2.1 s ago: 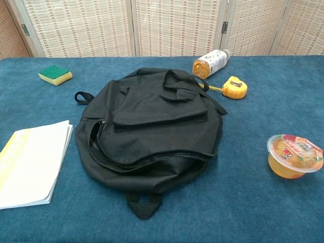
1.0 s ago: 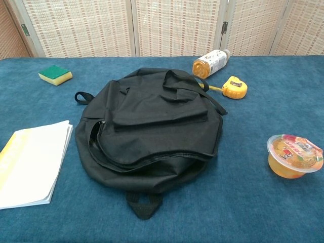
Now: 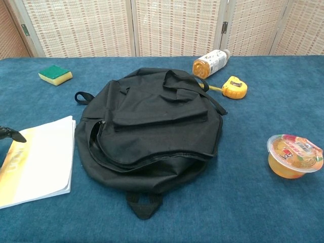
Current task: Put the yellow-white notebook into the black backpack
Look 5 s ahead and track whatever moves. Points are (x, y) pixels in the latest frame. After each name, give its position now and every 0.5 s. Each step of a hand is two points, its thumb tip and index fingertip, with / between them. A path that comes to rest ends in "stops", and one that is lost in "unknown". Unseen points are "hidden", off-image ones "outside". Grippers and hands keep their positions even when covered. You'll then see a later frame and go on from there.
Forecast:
yellow-white notebook: (37, 160) (54, 154) (51, 154) (52, 154) (55, 152) (65, 144) (73, 134) (76, 128) (77, 128) (73, 126) (57, 119)
left robot hand: (3, 180)/(26, 141) (22, 179)/(44, 136) (13, 179)/(37, 139) (27, 178)/(43, 143) (31, 175)/(48, 141) (42, 165)/(52, 136) (50, 155)/(59, 128) (51, 145)/(55, 131) (53, 143)/(50, 134) (47, 138)/(43, 130) (26, 122)/(23, 114)

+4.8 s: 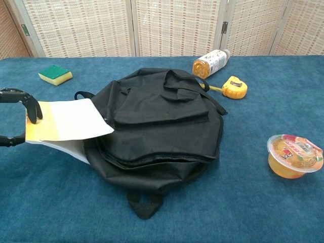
yellow-white notebook: (66, 125) (43, 111) (41, 107) (41, 105) (40, 105) (38, 104) (44, 102) (74, 103) (128, 103) (163, 100) (166, 97)
black backpack: (151, 132) (150, 132) (150, 132) (150, 132) (149, 132) (148, 131) (146, 131) (146, 129) (146, 123) (145, 121) (145, 118)
left robot hand: (37, 132)/(34, 123) (8, 108)/(5, 100) outside outside outside outside outside (22, 87)/(17, 77) (76, 82)/(74, 70) (121, 79)/(117, 64) (127, 88)/(125, 77)
right robot hand: outside outside outside (218, 159)/(194, 128) (207, 154)/(187, 131) (196, 142)/(182, 128) (187, 119)/(178, 111) (170, 82)/(164, 74) (157, 57)/(156, 50) (157, 53)/(153, 48) (153, 44)/(149, 39)

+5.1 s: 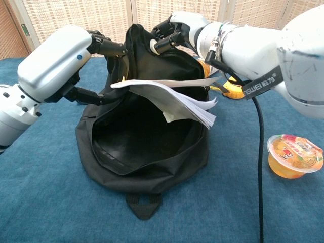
yellow-white notebook: (165, 97) (180, 123) (155, 114) (148, 121) (151, 134) (150, 116) (152, 115) (152, 120) (153, 123) (154, 124) hidden
black backpack: (145, 117) (144, 108) (143, 106) (142, 104) (141, 103) (139, 102) (139, 102) (143, 105) (143, 110) (145, 127) (149, 131)
left robot hand: (127, 91)/(125, 80) (143, 124)/(141, 113) (125, 112)/(122, 101) (119, 120)/(116, 108) (121, 138)/(120, 130) (126, 124)/(123, 117) (130, 126)/(128, 118) (122, 139)/(132, 108) (91, 137)/(104, 107) (29, 124)/(40, 94) outside
right robot hand: (151, 42)/(148, 37) (145, 27)/(143, 22) (146, 25)/(143, 20) (143, 22)/(141, 16) (139, 21)/(137, 16) (138, 20)/(136, 14) (140, 20)/(137, 15) (147, 23)/(145, 18) (157, 36)/(154, 31) (163, 66)/(154, 60) (216, 81)/(205, 38)

